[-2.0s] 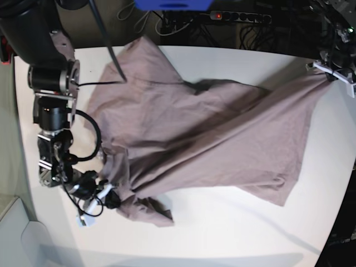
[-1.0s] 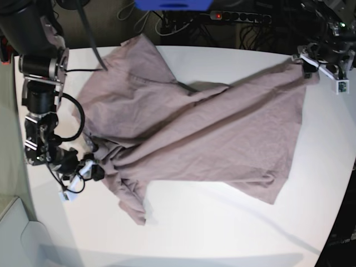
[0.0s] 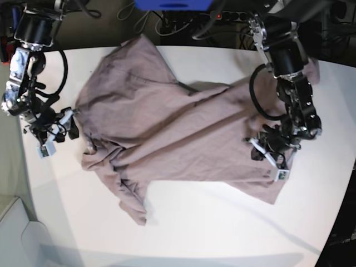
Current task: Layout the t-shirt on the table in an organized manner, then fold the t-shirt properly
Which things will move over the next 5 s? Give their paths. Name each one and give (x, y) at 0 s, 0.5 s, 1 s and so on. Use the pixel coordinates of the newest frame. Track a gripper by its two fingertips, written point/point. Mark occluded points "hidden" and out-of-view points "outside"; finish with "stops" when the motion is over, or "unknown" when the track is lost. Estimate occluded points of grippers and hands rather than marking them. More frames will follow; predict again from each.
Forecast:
mauve t-shirt: (189, 130) (196, 130) (205, 128) (205, 128) (204, 128) (203, 128) (185, 124) (166, 115) (167, 115) (170, 117) (179, 116)
robot's left gripper: (254, 158)/(253, 158) (299, 143)/(299, 143) (346, 133)/(346, 133) (271, 138)/(271, 138) (294, 125)/(294, 125) (298, 134)/(298, 134) (296, 132)/(296, 132) (309, 154)/(309, 154) (224, 135)/(224, 135) (260, 125)/(260, 125) (280, 129)/(280, 129)
robot's right gripper: (79, 137)/(67, 141) (90, 135)/(77, 138) (85, 141)/(73, 144) (82, 133)/(68, 137) (121, 107)/(109, 112) (109, 107)/(100, 112) (72, 107)/(71, 108) (55, 91)/(54, 92) (57, 114)/(56, 114) (42, 134)/(41, 134) (67, 75)/(66, 75)

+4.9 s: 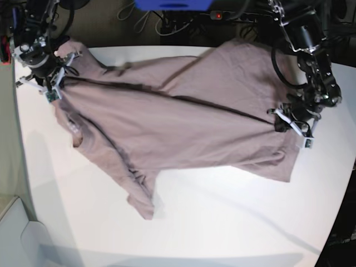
mauve t-shirt: (179, 117) (178, 114) (178, 111) (178, 111) (178, 111) (178, 111) (178, 111) (178, 111) (178, 111) (176, 111) (172, 109)
robot's left gripper: (277, 128)/(277, 128) (284, 138)/(284, 138) (293, 132)/(293, 132) (288, 129)/(288, 129) (288, 128)/(288, 128) (288, 128)/(288, 128) (288, 128)/(288, 128) (288, 128)/(288, 128) (288, 128)/(288, 128) (287, 126)/(287, 126) (280, 123)/(280, 123)
robot's right gripper: (61, 88)/(60, 88) (70, 72)/(59, 77) (33, 113)/(17, 116) (132, 184)/(118, 191) (150, 183)/(138, 189) (139, 184)/(138, 184) (128, 184)/(128, 184) (135, 180)/(121, 187) (130, 172)/(129, 173) (108, 195)/(107, 196) (78, 172)/(77, 172)

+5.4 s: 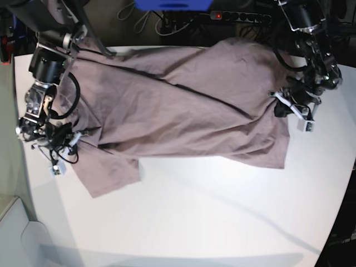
mauve t-shirt: (170, 108) (165, 104) (165, 103) (164, 103) (164, 102) (164, 102) (164, 102) (167, 103) (169, 103) stops
robot's left gripper: (276, 114)/(276, 113) (272, 109)/(272, 109) (272, 108)/(272, 108) (272, 105)/(272, 105) (271, 91)/(271, 91) (283, 124)/(283, 124) (271, 145)/(271, 145) (271, 144)/(271, 144) (286, 141)/(286, 141) (287, 138)/(287, 138) (284, 136)/(283, 136)
robot's right gripper: (76, 151)/(75, 151) (64, 155)/(51, 158) (101, 167)/(100, 167) (115, 175)/(114, 175) (82, 207)/(81, 207) (92, 187)/(91, 187) (94, 172)/(93, 172) (91, 165)/(90, 165) (86, 163)/(85, 163) (106, 182)/(106, 182) (126, 170)/(125, 170)

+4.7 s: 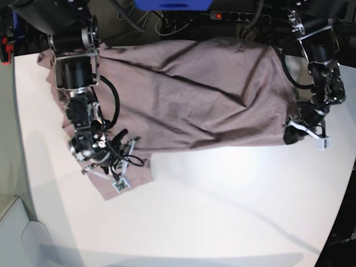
mauve t-shirt: (169, 103) (168, 107) (168, 109) (168, 110) (169, 112) (171, 115) stops
robot's left gripper: (286, 137)/(286, 137) (283, 136)/(283, 136) (284, 146)/(284, 146) (292, 177)/(292, 177) (278, 114)/(278, 114) (273, 143)/(273, 143) (281, 161)/(281, 161) (287, 160)/(287, 160) (281, 118)/(281, 118) (287, 103)/(287, 103) (291, 112)/(291, 112)
robot's right gripper: (125, 166)/(125, 166) (124, 177)/(123, 177) (101, 193)/(101, 193) (96, 199)/(96, 199) (107, 170)/(106, 170) (99, 169)/(98, 170) (86, 170)/(85, 170) (79, 169)/(79, 169) (96, 174)/(95, 174) (83, 204)/(82, 204) (67, 169)/(67, 170)

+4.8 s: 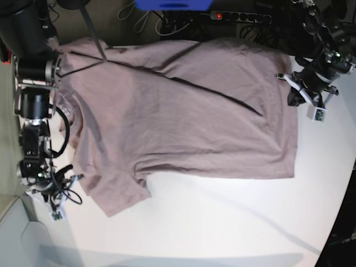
mauve t-shirt: (172, 116) (172, 117) (170, 119) (164, 122) (164, 122) (163, 125) (163, 127) (163, 130) (163, 133) (163, 135) (166, 137)
robot's left gripper: (289, 104)/(289, 104) (294, 118)/(293, 118) (304, 109)/(304, 109) (298, 109)/(298, 109) (270, 103)/(270, 103) (270, 117)/(269, 117) (268, 144)/(268, 144) (289, 122)/(289, 122) (273, 107)/(273, 107) (291, 113)/(291, 113) (297, 106)/(297, 106)
robot's right gripper: (66, 197)/(66, 197) (73, 147)/(72, 147) (70, 156)/(70, 157) (49, 170)/(48, 170) (45, 177)/(45, 177) (63, 151)/(62, 151) (72, 125)/(72, 125) (71, 155)/(70, 155) (56, 172)/(56, 172) (68, 111)/(68, 111) (77, 94)/(77, 94)

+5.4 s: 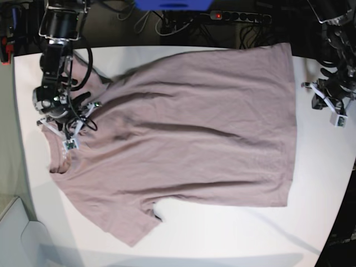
robot's left gripper: (313, 107)/(313, 107) (279, 85)/(278, 85) (284, 114)/(284, 114) (293, 111)/(293, 111) (319, 102)/(303, 99) (317, 100)/(297, 95) (311, 90)/(291, 85) (313, 81)/(291, 78) (306, 80)/(291, 80) (298, 79)/(297, 79) (297, 79)/(297, 79)
robot's right gripper: (81, 124)/(80, 124) (83, 136)/(83, 137) (75, 137)/(74, 137) (77, 104)/(77, 104) (78, 86)/(77, 87) (73, 73)/(68, 75) (58, 68)/(46, 71) (60, 65)/(45, 69) (59, 66)/(44, 70) (74, 61)/(58, 65) (84, 67)/(68, 70)

